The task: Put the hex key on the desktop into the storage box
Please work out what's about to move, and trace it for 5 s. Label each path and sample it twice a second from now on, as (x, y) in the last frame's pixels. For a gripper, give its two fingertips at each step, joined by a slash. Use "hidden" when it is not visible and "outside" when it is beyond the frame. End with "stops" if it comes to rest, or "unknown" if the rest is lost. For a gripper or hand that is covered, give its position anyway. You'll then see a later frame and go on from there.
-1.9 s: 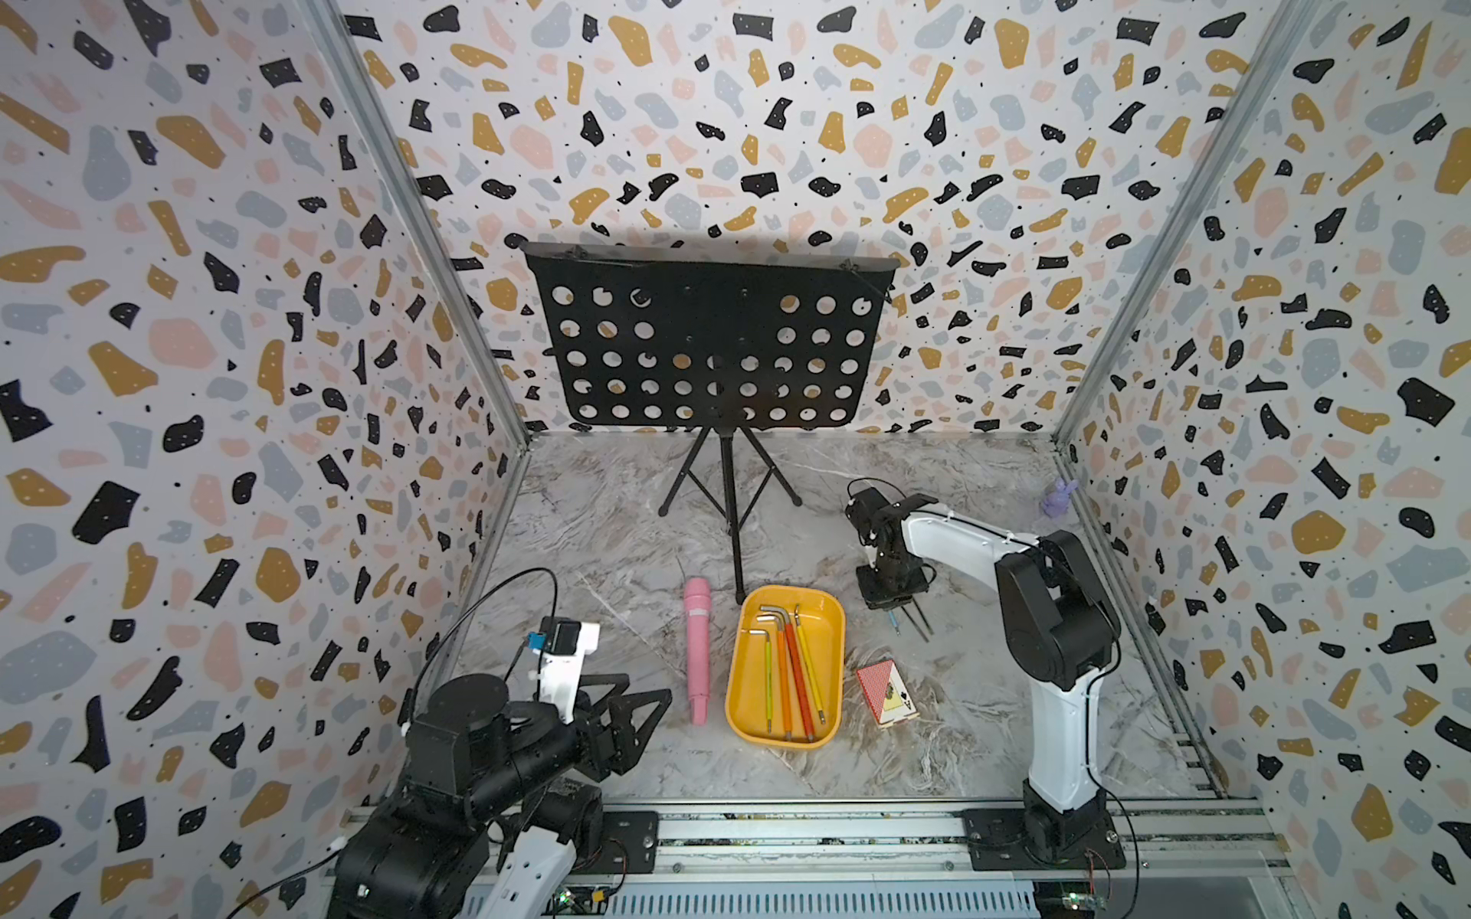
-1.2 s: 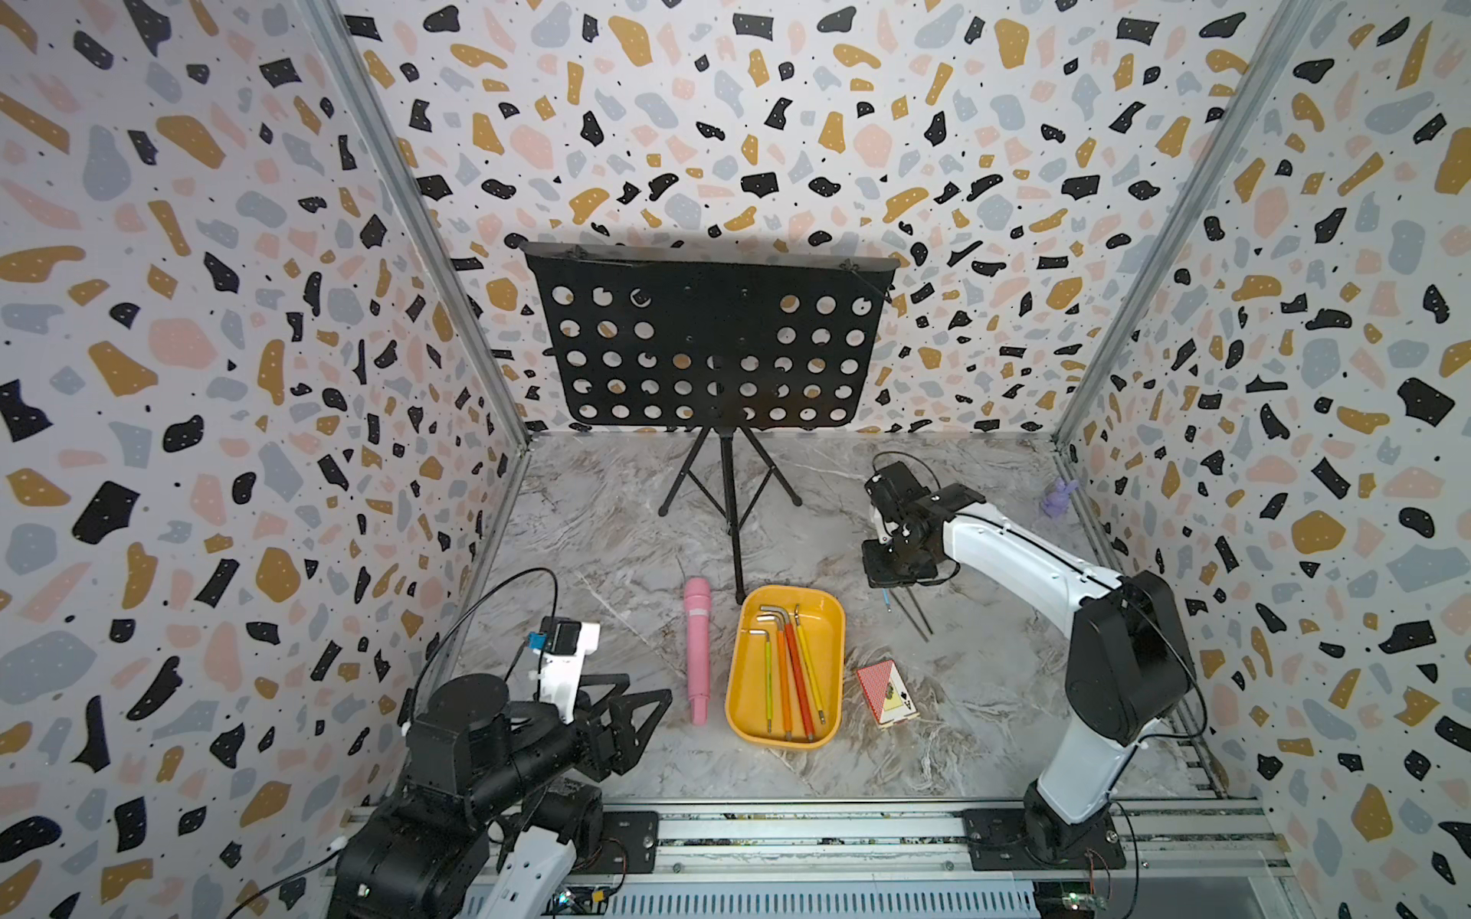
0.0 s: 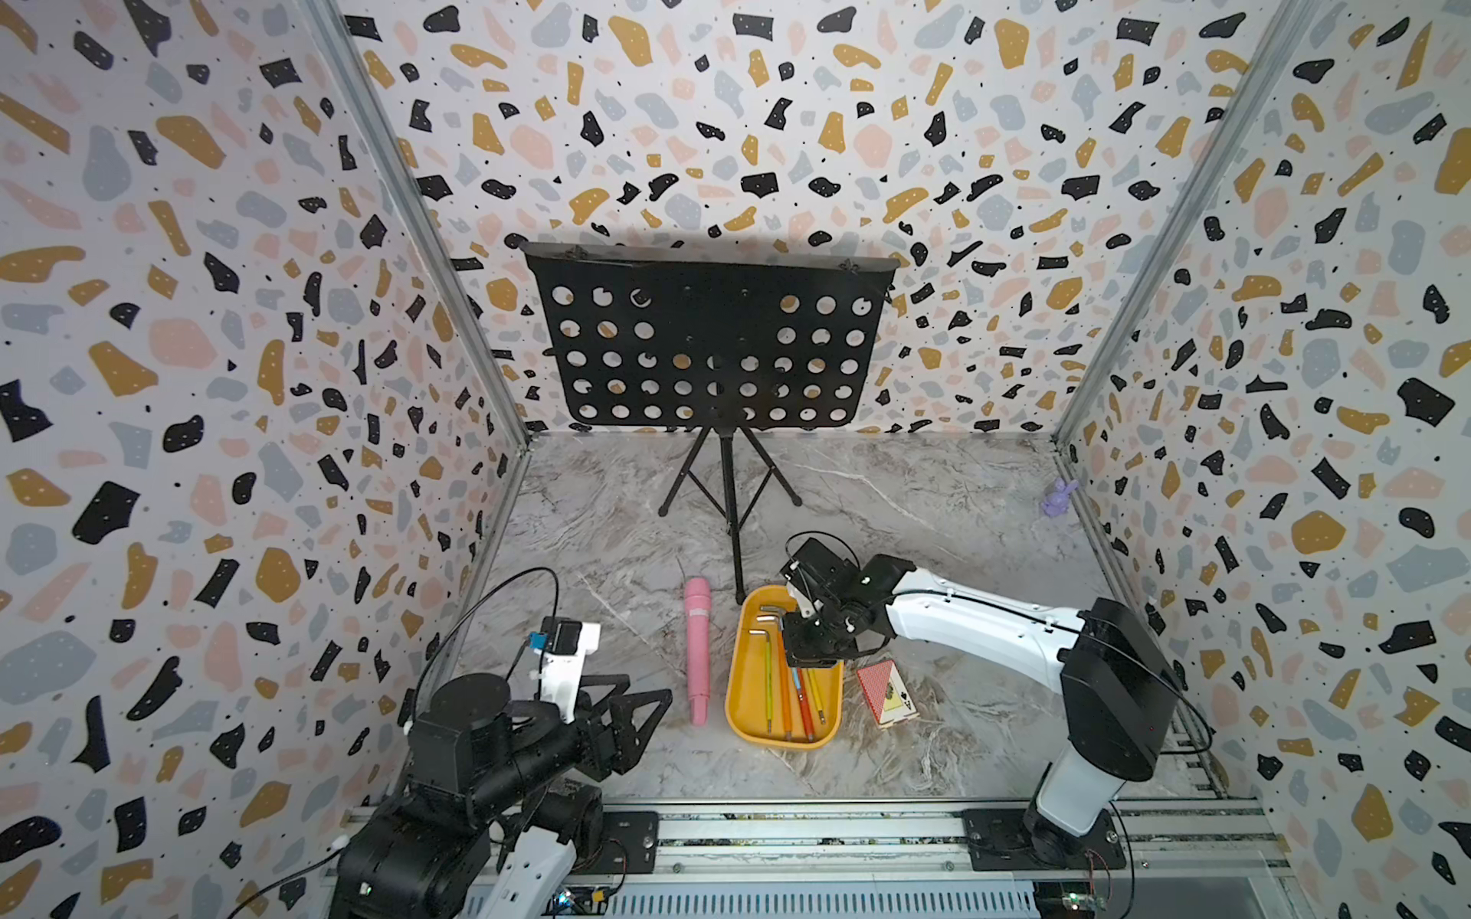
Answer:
robot's right gripper: (790, 662)/(792, 662) (781, 678)/(783, 678) (777, 680)/(779, 680) (771, 675)/(779, 676) (779, 659)/(787, 659) (829, 595)/(840, 594) (890, 594)/(902, 594) (890, 596)/(905, 596) (891, 600)/(905, 599) stops

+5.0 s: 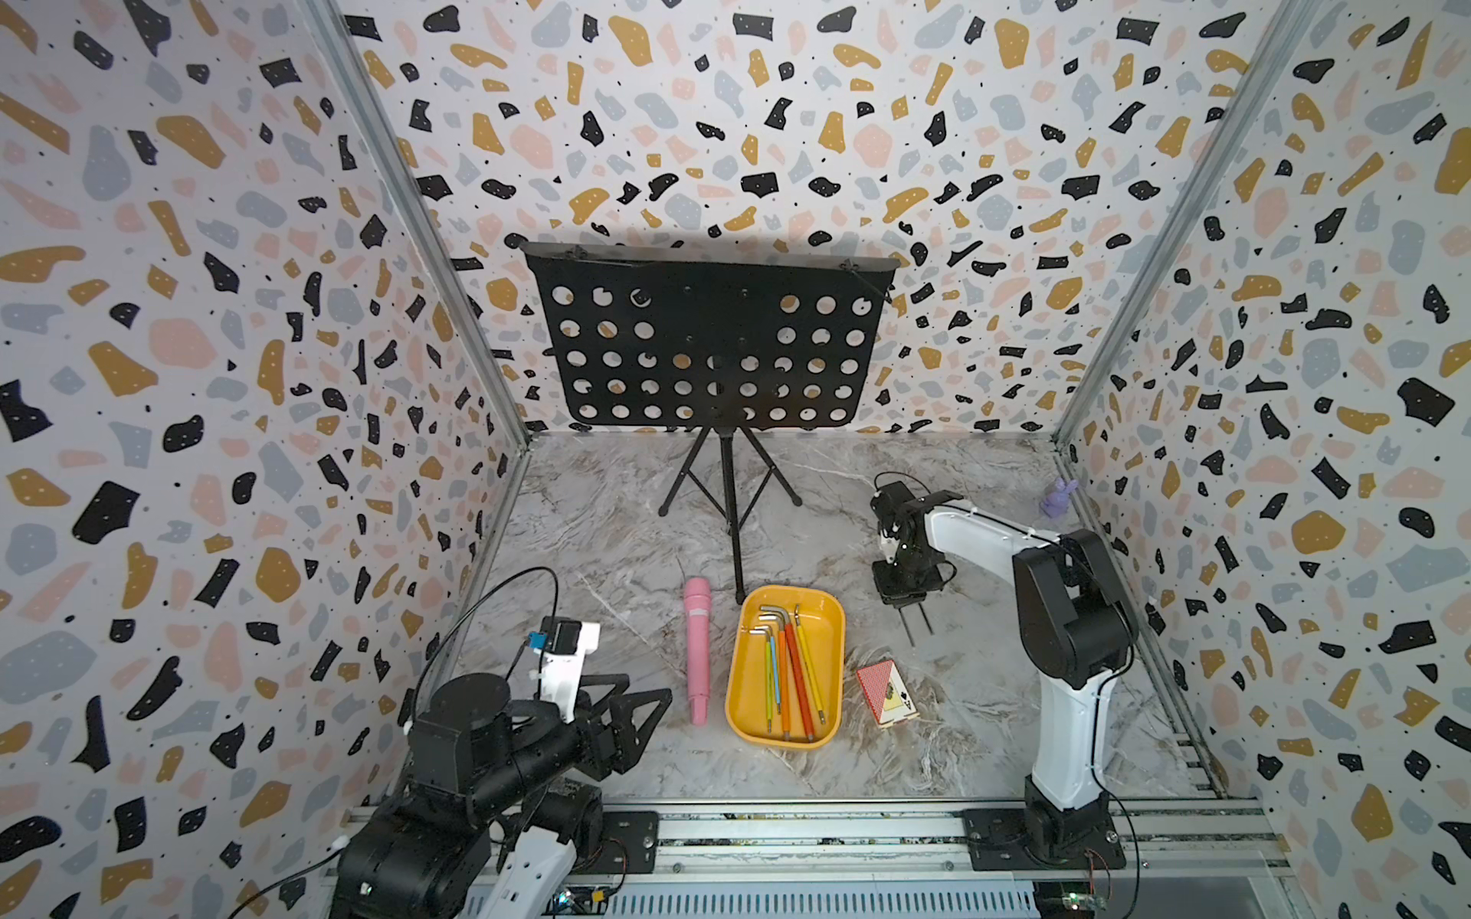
thin dark hex key: (903, 618) (897, 609) (866, 611) (829, 633) (817, 652) stops
robot's right gripper: (894, 605)/(896, 605) (894, 590)/(895, 590) (863, 589)/(864, 589) (813, 611)/(813, 611) (817, 622)/(817, 622) (889, 578)/(903, 579) (917, 581)/(940, 583) (911, 579)/(927, 579) (909, 591)/(925, 590) stops

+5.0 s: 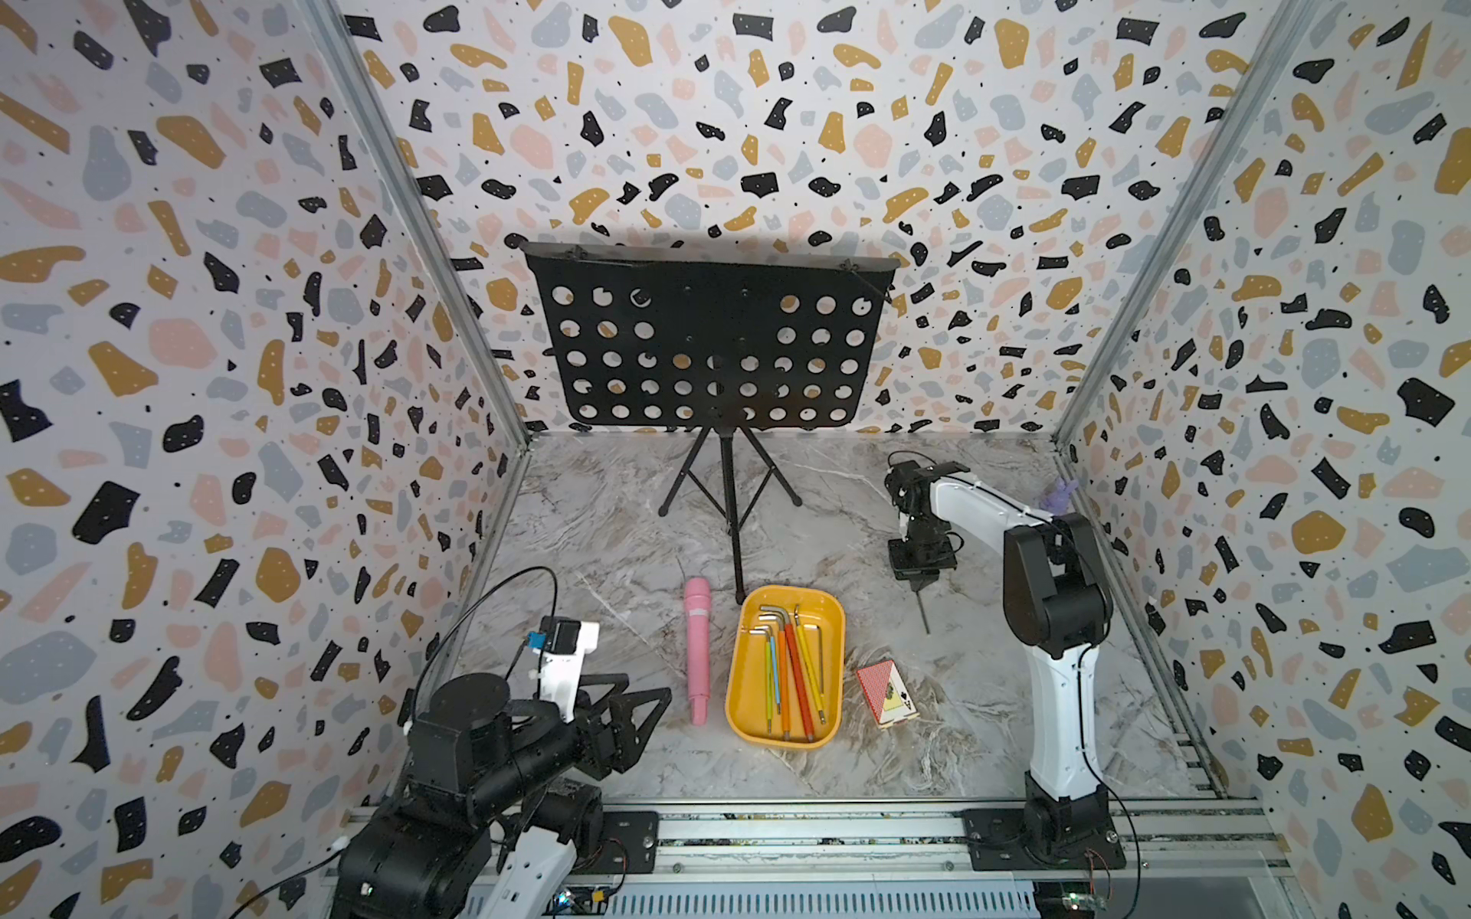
long dark hex key: (919, 604) (922, 595) (915, 588) (888, 592) (856, 611) (823, 632) (790, 653) (784, 664) stops
robot's left gripper: (631, 678)/(669, 693) (631, 678)/(669, 693) (631, 678)/(669, 693) (631, 678)/(669, 693) (631, 678)/(669, 693) (631, 678)/(669, 693) (630, 678)/(669, 693) (627, 674)/(669, 687) (606, 653)/(665, 643) (573, 598)/(638, 583) (581, 576)/(643, 578)
robot's right gripper: (916, 587)/(917, 587) (919, 576)/(920, 576) (911, 568)/(912, 568) (888, 570)/(889, 570) (826, 601)/(827, 601) (797, 635)/(797, 635) (801, 637)/(801, 637) (872, 581)/(909, 580) (938, 582)/(1005, 583) (961, 581)/(1026, 577) (963, 582)/(1021, 575)

